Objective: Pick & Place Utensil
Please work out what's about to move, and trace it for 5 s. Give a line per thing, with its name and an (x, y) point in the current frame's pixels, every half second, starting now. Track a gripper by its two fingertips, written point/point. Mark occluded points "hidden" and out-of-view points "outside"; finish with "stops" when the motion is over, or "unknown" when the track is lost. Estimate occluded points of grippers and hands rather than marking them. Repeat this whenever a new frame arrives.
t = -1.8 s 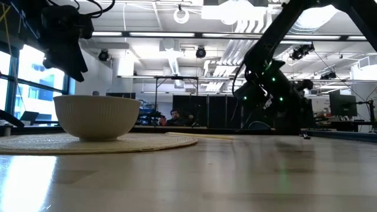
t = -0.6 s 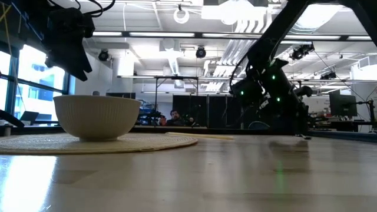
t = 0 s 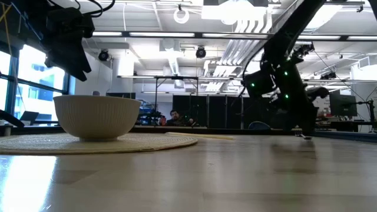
metal fork: (305, 136) (310, 137) (319, 138) (316, 140) (316, 140) (316, 140) (317, 140) (312, 140) (268, 105) (214, 86) (154, 84)
robot's left gripper: (85, 78)/(90, 70) (86, 78)/(91, 70) (87, 77)/(92, 70) (87, 77)/(92, 69) (86, 78)/(91, 70) (86, 77)/(91, 70) (87, 77)/(92, 70) (91, 75)/(97, 67) (95, 73)/(101, 65) (93, 71)/(98, 63) (76, 61)/(82, 52)
robot's right gripper: (311, 135)/(311, 135) (314, 140)/(314, 140) (333, 142)/(333, 142) (306, 112)/(306, 112) (301, 116)/(309, 114) (307, 141)/(318, 140) (308, 142)/(312, 142) (298, 140)/(299, 140) (252, 104)/(252, 104) (200, 85)/(200, 85) (134, 81)/(135, 81)

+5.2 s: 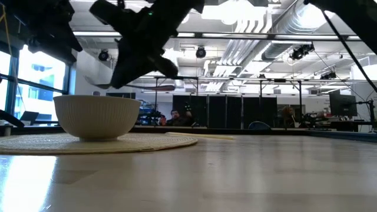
metal fork: (130, 85) (119, 87) (115, 88) (117, 94) (123, 99) (127, 101) stops
robot's right gripper: (114, 86)/(114, 86) (101, 84)/(102, 84) (100, 82)/(101, 82) (100, 91)/(100, 91) (99, 92)/(101, 93) (97, 92)/(102, 94) (124, 82)/(128, 84) (186, 78)/(188, 77) (218, 78)/(218, 78) (252, 67)/(252, 66) (289, 47)/(289, 48)

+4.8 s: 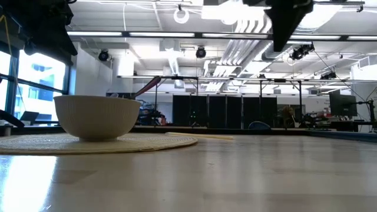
robot's right gripper: (277, 54)/(277, 54) (306, 46)/(306, 46) (376, 35)/(376, 35) outside outside outside outside outside outside outside outside

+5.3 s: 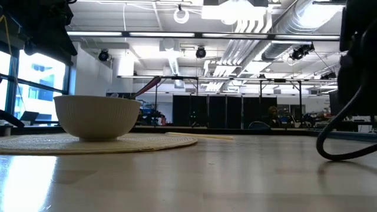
blue translucent cup: hidden hidden hidden hidden hidden (350, 72) (297, 76) (260, 91) (258, 93) (256, 96) (253, 98)
robot's right gripper: outside outside outside outside outside (347, 103)/(376, 106) (273, 97)/(313, 111) (234, 109)/(271, 120) (230, 116)/(267, 126) (228, 115)/(265, 127) (226, 115)/(266, 127)

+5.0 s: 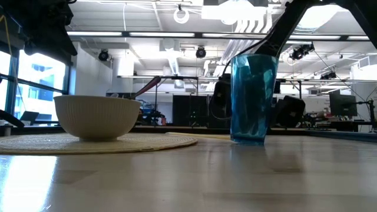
robot's right gripper: (226, 115)/(266, 127) (221, 113)/(259, 127) (220, 114)/(258, 125) (222, 114)/(260, 125) (230, 116)/(273, 122) (235, 119)/(276, 123) (249, 124)/(287, 130) (299, 106)/(333, 112) (314, 85)/(337, 94) (332, 75)/(339, 87) (302, 112)/(301, 122)

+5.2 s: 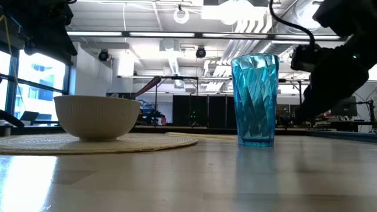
blue translucent cup: (256, 99) (256, 99) (256, 99) (251, 99) (233, 97) (203, 92) (177, 90) (166, 96) (162, 100) (162, 104) (162, 104)
robot's right gripper: (295, 121)/(294, 125) (291, 114)/(284, 121) (276, 113)/(270, 117) (254, 124)/(251, 125) (235, 116)/(237, 118) (201, 94)/(209, 99) (162, 105)/(175, 106) (149, 107)/(162, 107) (150, 108)/(164, 109) (150, 115)/(164, 115) (151, 115)/(167, 115)

